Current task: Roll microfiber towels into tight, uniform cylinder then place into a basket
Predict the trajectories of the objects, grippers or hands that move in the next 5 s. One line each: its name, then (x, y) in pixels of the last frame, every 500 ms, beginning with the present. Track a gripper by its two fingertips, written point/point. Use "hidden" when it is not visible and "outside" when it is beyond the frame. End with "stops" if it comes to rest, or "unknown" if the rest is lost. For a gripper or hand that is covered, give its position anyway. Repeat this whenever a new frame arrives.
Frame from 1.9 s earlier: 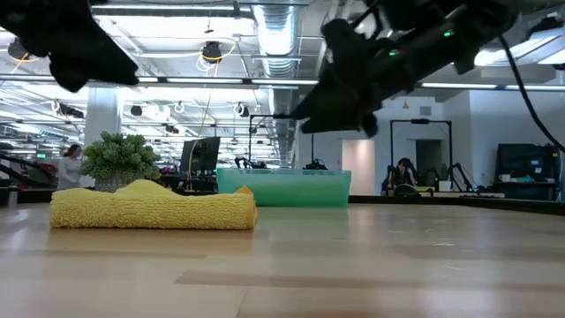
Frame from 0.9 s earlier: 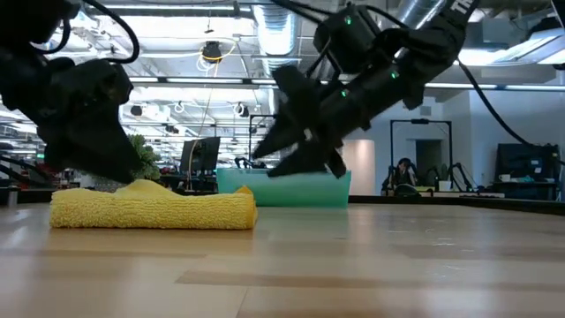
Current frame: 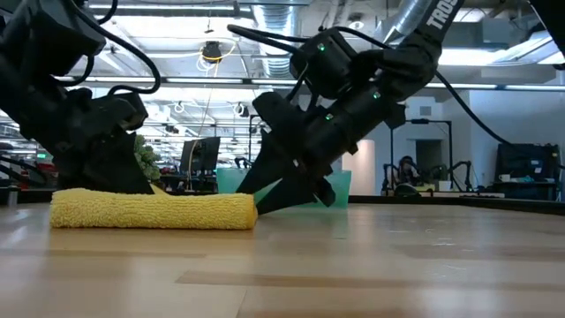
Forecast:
yellow microfiber towel: (154, 208) (162, 208) (154, 208) (159, 201) (162, 192) (182, 194) (215, 207) (222, 209) (218, 209) stops
robot's left gripper: (143, 214)/(152, 207) (148, 211)/(153, 205) (149, 200)/(149, 200) (148, 182)/(148, 182) (139, 155)/(139, 156) (136, 159)/(136, 159) (145, 215)/(145, 215) (140, 229)/(140, 229) stops
robot's right gripper: (236, 194)/(254, 212) (242, 200)/(248, 207) (244, 203)/(245, 204) (245, 196)/(245, 196) (264, 188)/(264, 188) (269, 182)/(269, 181) (279, 192)/(278, 191) (279, 190)/(277, 181) (290, 153)/(288, 138) (227, 134)/(228, 134) (238, 204)/(238, 203)

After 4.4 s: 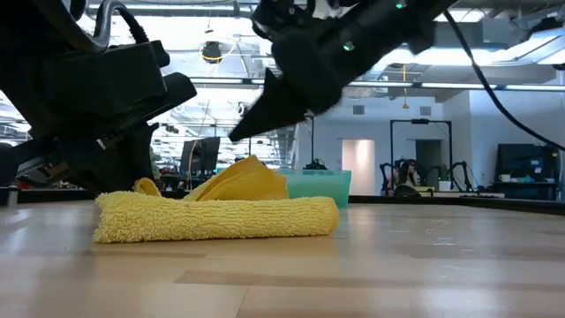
yellow microfiber towel: (218, 209) (216, 211) (214, 212) (213, 214) (210, 216) (203, 215) stops
robot's left gripper: (138, 232)/(138, 232) (140, 231)/(139, 231) (138, 230)/(138, 230) (138, 230)/(138, 230) (137, 230)/(137, 230) (137, 228)/(133, 231) (137, 199)/(112, 217) (182, 118)/(171, 134) (180, 179)/(175, 195) (159, 205)/(151, 222) (154, 211)/(145, 229)
robot's right gripper: (231, 136)/(233, 136) (236, 184)/(236, 184) (244, 219)/(244, 219) (238, 163)/(238, 163) (235, 201)/(236, 201) (251, 217)/(251, 217) stops

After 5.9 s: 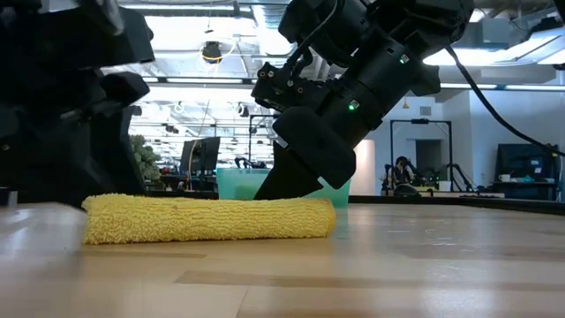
yellow microfiber towel: (208, 217) (214, 219) (213, 219) (212, 219) (212, 219) (212, 219) (212, 219) (212, 218) (206, 220) (200, 218) (193, 218)
robot's left gripper: (143, 200)/(127, 218) (122, 233)/(109, 244) (111, 254)/(109, 255) (109, 254)/(107, 255) (109, 254)/(107, 255) (110, 254)/(108, 255) (110, 254)/(108, 255) (113, 252)/(112, 253) (121, 249)/(120, 249) (137, 228)/(136, 229) (132, 220)/(131, 221)
robot's right gripper: (252, 219)/(253, 218) (252, 219)/(253, 218) (252, 219)/(253, 218) (280, 199)/(281, 197) (346, 152)/(346, 151) (298, 139)/(299, 143) (260, 156)/(263, 181) (273, 177)/(274, 203) (284, 196)/(287, 213) (285, 217)/(286, 218) (282, 218)/(282, 218)

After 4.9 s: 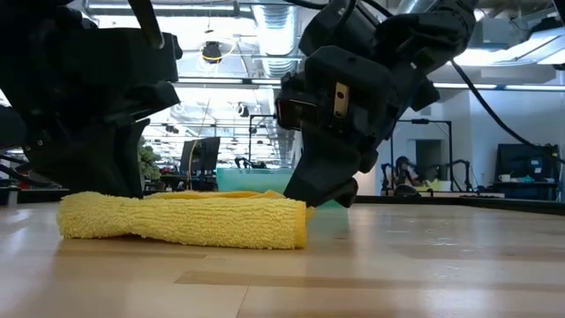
yellow microfiber towel: (187, 219) (215, 214) (230, 214) (229, 220) (229, 220) (230, 218) (230, 216) (232, 213) (234, 210) (230, 214) (228, 216)
robot's left gripper: (132, 222)/(131, 223) (140, 202)/(139, 202) (144, 173)/(143, 174) (132, 227)/(131, 228) (123, 240)/(122, 241) (121, 243)/(120, 243) (120, 243)/(119, 244) (119, 244)/(118, 245) (119, 244)/(118, 244) (119, 244)/(118, 244) (129, 237)/(128, 237)
robot's right gripper: (282, 218)/(282, 219) (295, 211)/(295, 211) (293, 197)/(293, 197) (305, 203)/(305, 204) (286, 146)/(287, 162) (267, 200)/(275, 210) (268, 194)/(273, 207) (265, 177)/(268, 195) (289, 126)/(286, 174) (285, 143)/(285, 183) (297, 185)/(298, 201)

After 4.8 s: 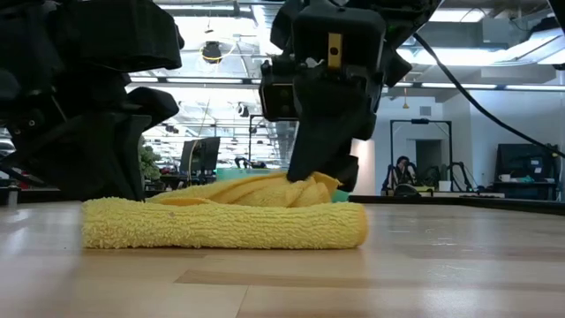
yellow microfiber towel: (228, 216) (228, 215) (227, 215) (225, 214) (224, 213) (224, 212) (227, 211) (233, 201) (240, 189) (255, 189) (270, 190)
robot's left gripper: (122, 241)/(121, 241) (144, 227)/(143, 228) (136, 228)/(135, 229) (151, 215)/(131, 233) (159, 142)/(137, 156) (175, 178)/(155, 196) (163, 220)/(150, 235) (165, 219)/(164, 220) (177, 190)/(177, 190) (194, 178)/(195, 178) (226, 166)/(226, 166)
robot's right gripper: (293, 170)/(295, 199) (292, 199)/(292, 200) (295, 212)/(295, 213) (294, 213)/(294, 213) (290, 215)/(291, 215) (288, 214)/(288, 214) (287, 213)/(287, 213) (289, 212)/(289, 212) (291, 207)/(291, 207) (300, 213)/(300, 212) (298, 214)/(297, 214)

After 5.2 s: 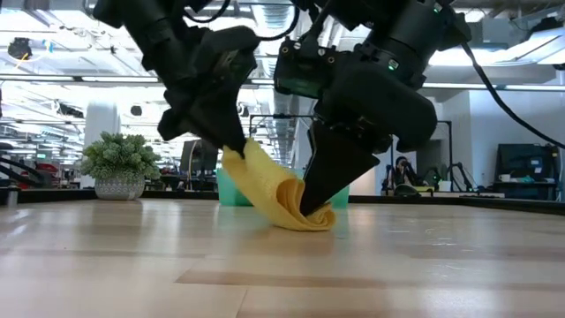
yellow microfiber towel: (275, 191) (270, 193) (267, 195) (264, 199) (257, 209) (258, 209) (262, 208) (267, 204) (267, 201) (263, 205) (261, 209)
robot's left gripper: (244, 159)/(244, 158) (239, 164)/(240, 164) (218, 173)/(219, 172) (216, 174)/(220, 171) (207, 159)/(209, 158) (160, 156)/(148, 151) (203, 232)/(198, 237) (240, 213)/(242, 219) (275, 174)/(280, 177) (292, 185)/(300, 187) (195, 165)/(188, 162)
robot's right gripper: (298, 215)/(298, 215) (303, 218)/(303, 218) (312, 223)/(312, 223) (313, 225)/(313, 225) (319, 228)/(319, 228) (319, 229)/(319, 228) (320, 229)/(320, 229) (319, 229)/(319, 229) (320, 229)/(320, 229) (327, 232)/(326, 232) (328, 232)/(328, 232)

